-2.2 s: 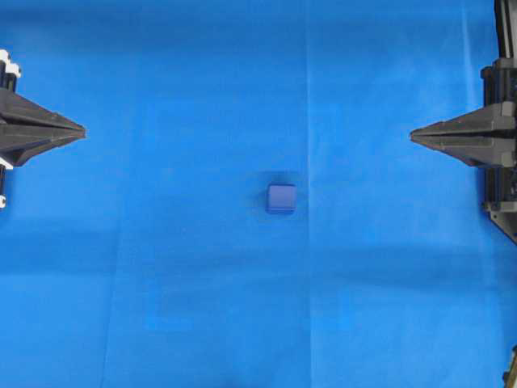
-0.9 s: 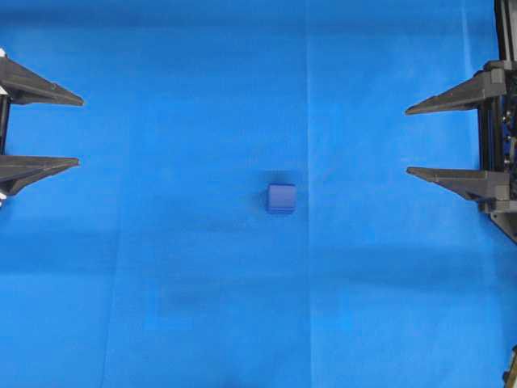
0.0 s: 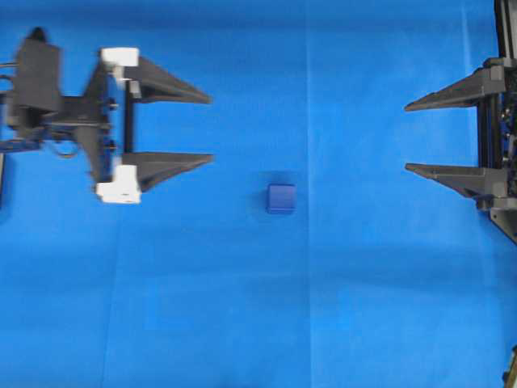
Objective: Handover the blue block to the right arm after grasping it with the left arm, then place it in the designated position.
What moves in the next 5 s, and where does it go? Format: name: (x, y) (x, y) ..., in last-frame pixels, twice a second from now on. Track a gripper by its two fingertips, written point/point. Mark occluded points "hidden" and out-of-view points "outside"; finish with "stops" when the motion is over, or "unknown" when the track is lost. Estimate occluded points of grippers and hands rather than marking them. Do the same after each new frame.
left gripper: (211, 100)/(213, 158) (284, 105)/(287, 161) (293, 114)/(296, 168) (292, 138)/(294, 187) (289, 149)/(291, 196) (290, 150)/(292, 197) (291, 151)/(293, 198) (290, 163)/(292, 207) (287, 179)/(288, 219) (283, 185)/(284, 220) (283, 183)/(284, 212)

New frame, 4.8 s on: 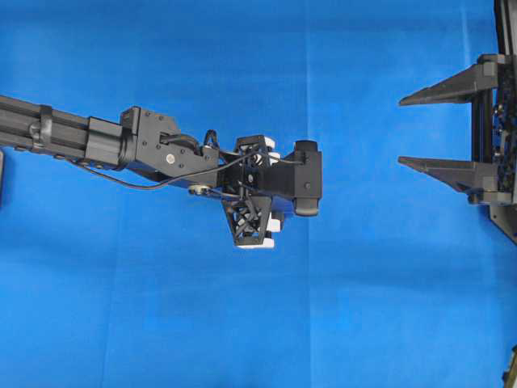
blue block: (281, 199) (281, 194) (282, 184) (283, 167) (281, 149) (279, 141) (279, 141) (279, 142) (256, 131) (223, 129) (190, 129)
left gripper: (283, 186)/(284, 215) (283, 180)/(284, 209) (285, 168)/(286, 200) (287, 149)/(289, 185) (287, 128)/(289, 170) (286, 120)/(288, 164) (286, 120)/(288, 164) (285, 120)/(288, 165) (261, 107)/(267, 156) (226, 104)/(234, 154) (193, 104)/(201, 155)

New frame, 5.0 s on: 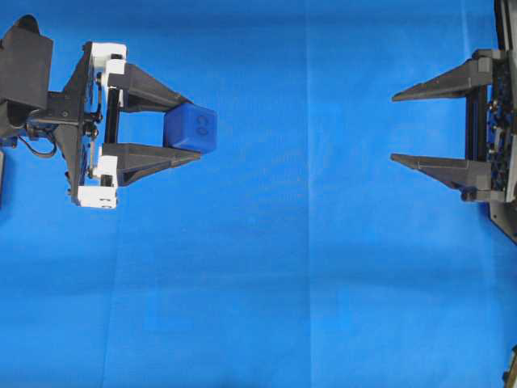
right gripper: (392, 99)/(390, 157) (394, 100)/(388, 157) (389, 117)/(381, 154) (385, 124)/(378, 154) (385, 124)/(378, 154) (385, 123)/(378, 154) (385, 123)/(377, 154) (343, 123)/(342, 154) (245, 124)/(255, 154) (189, 120)/(212, 152) (165, 116)/(194, 149)

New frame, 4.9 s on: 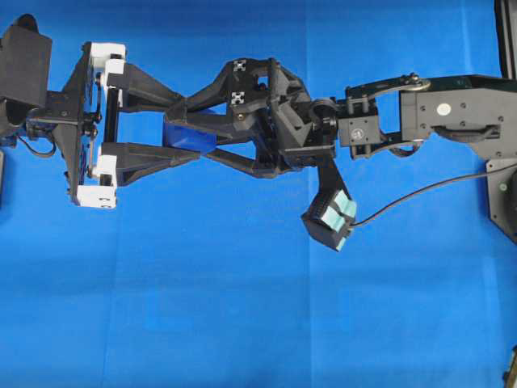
blue block: (190, 129) (189, 129) (190, 128) (214, 128) (238, 127) (285, 122) (285, 124) (291, 119) (298, 113) (304, 108) (305, 108)
left gripper: (193, 104)/(201, 155) (192, 103)/(200, 154) (193, 103)/(201, 154) (186, 102)/(189, 157) (179, 100)/(176, 161) (174, 99)/(172, 158) stops
right gripper: (165, 116)/(194, 150) (164, 117)/(194, 147) (165, 116)/(195, 147) (189, 112)/(219, 146) (213, 108)/(242, 146) (263, 101)/(289, 142) (265, 96)/(286, 149) (273, 92)/(287, 146) (281, 88)/(287, 143) (289, 84)/(288, 140) (290, 83)/(288, 139)

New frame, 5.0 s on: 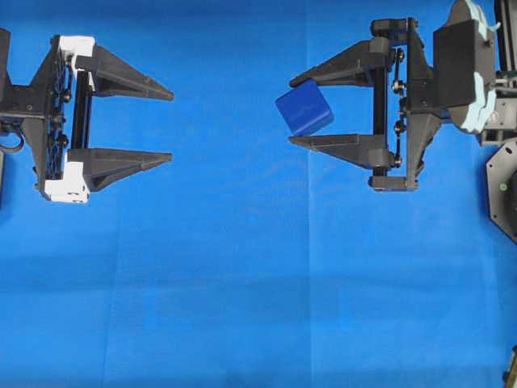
blue block: (305, 108) (325, 124) (339, 133) (337, 137) (318, 149) (290, 167) (274, 189) (271, 196) (270, 199) (272, 198) (282, 199)
right gripper: (290, 83)/(288, 139) (313, 100)/(309, 152) (328, 110)/(324, 159) (327, 113)/(322, 162) (309, 127)/(304, 172) (283, 148)/(280, 189) (269, 172)/(266, 210) (267, 180)/(263, 215) (266, 183)/(263, 217) (266, 179)/(263, 218) (267, 174)/(263, 219)

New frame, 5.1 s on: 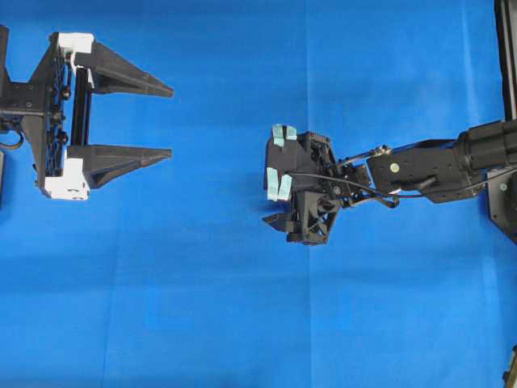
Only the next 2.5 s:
right gripper: (267, 174)/(263, 219) (280, 146)/(274, 194) (319, 105)/(311, 160) (342, 90)/(333, 148) (346, 88)/(341, 150) (341, 92)/(340, 156)

